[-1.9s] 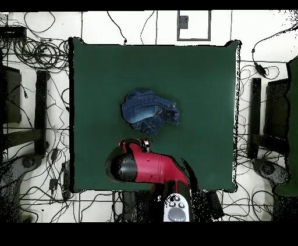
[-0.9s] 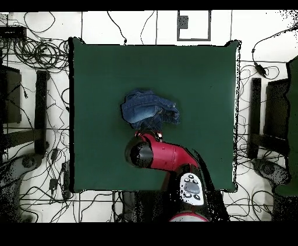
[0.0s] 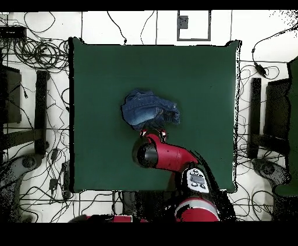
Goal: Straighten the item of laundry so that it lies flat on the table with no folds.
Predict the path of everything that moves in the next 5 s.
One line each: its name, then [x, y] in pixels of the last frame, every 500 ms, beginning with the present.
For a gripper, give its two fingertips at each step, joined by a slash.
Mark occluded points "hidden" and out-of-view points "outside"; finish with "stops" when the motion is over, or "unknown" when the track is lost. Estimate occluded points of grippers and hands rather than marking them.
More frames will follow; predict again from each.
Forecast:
blue denim jeans: [149, 110] [149, 110] [149, 110] [148, 110] [148, 110] [146, 109] [138, 120] [126, 130] [112, 147] [107, 150] [113, 138]
gripper: [152, 129]/[160, 130] [153, 126]/[161, 126] [152, 125]/[161, 126] [152, 126]/[153, 126] [150, 126]/[151, 126] [143, 126]/[144, 126] [129, 132]/[130, 132] [117, 143]/[118, 143] [101, 162]/[102, 163] [97, 163]/[98, 163] [117, 140]/[117, 141]

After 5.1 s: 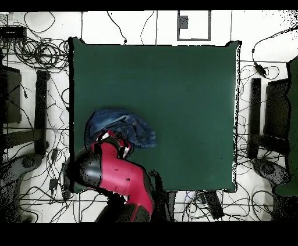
blue denim jeans: [115, 135] [121, 132] [122, 132] [122, 131] [127, 130] stops
gripper: [122, 136]/[123, 136] [141, 130]/[142, 130] [143, 129]/[143, 130] [151, 127]/[152, 127] [162, 130]/[163, 130] [161, 128]/[165, 130] [152, 124]/[162, 127] [126, 115]/[136, 117] [125, 106]/[135, 109] [150, 105]/[159, 110] [165, 110]/[173, 116]

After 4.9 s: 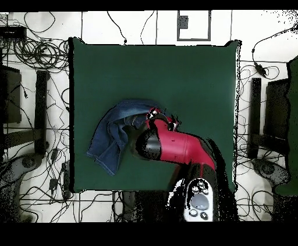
blue denim jeans: [129, 130] [129, 130] [129, 130] [127, 132] [125, 133] [125, 133] [125, 133] [126, 133] [125, 133] [124, 133] [119, 133]
gripper: [164, 109]/[172, 115] [169, 116]/[176, 122] [165, 123]/[172, 129] [160, 133]/[166, 138] [156, 138]/[163, 143] [150, 139]/[157, 143] [147, 138]/[155, 142] [150, 139]/[154, 141] [151, 140]/[151, 140] [143, 141]/[143, 141] [122, 143]/[122, 143]

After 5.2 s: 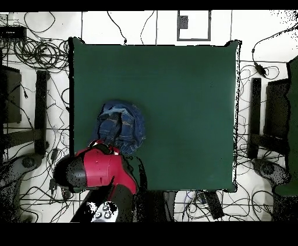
blue denim jeans: [117, 133] [115, 136] [115, 135] [116, 131] [118, 121] [115, 114] [113, 110] [122, 109] [131, 111] [141, 113] [173, 117]
gripper: [115, 144]/[115, 144] [109, 153]/[109, 153] [103, 157]/[103, 157] [109, 137]/[109, 137] [123, 112]/[123, 112] [118, 92]/[118, 92] [113, 85]/[113, 85] [136, 81]/[136, 81] [138, 81]/[138, 81] [152, 85]/[152, 85] [226, 102]/[226, 102]

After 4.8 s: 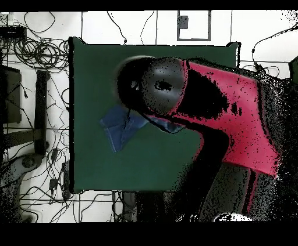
blue denim jeans: [150, 115] [195, 119] [211, 125] [221, 126] [231, 128] [240, 129] [251, 128] [262, 129] [272, 129] [282, 130] [289, 131]
gripper: [174, 87]/[175, 87] [248, 116]/[248, 116] [270, 138]/[270, 138] [282, 139]/[282, 139] outside outside outside outside outside outside outside

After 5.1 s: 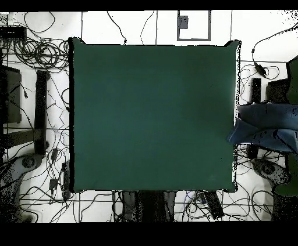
blue denim jeans: [291, 131] [292, 132] [293, 132] [293, 130] [295, 126] [292, 130] [284, 127] [277, 126] [271, 127] [261, 118] [254, 118]
gripper: outside outside outside outside outside outside outside outside outside [264, 127]/[264, 127] [235, 127]/[235, 127]

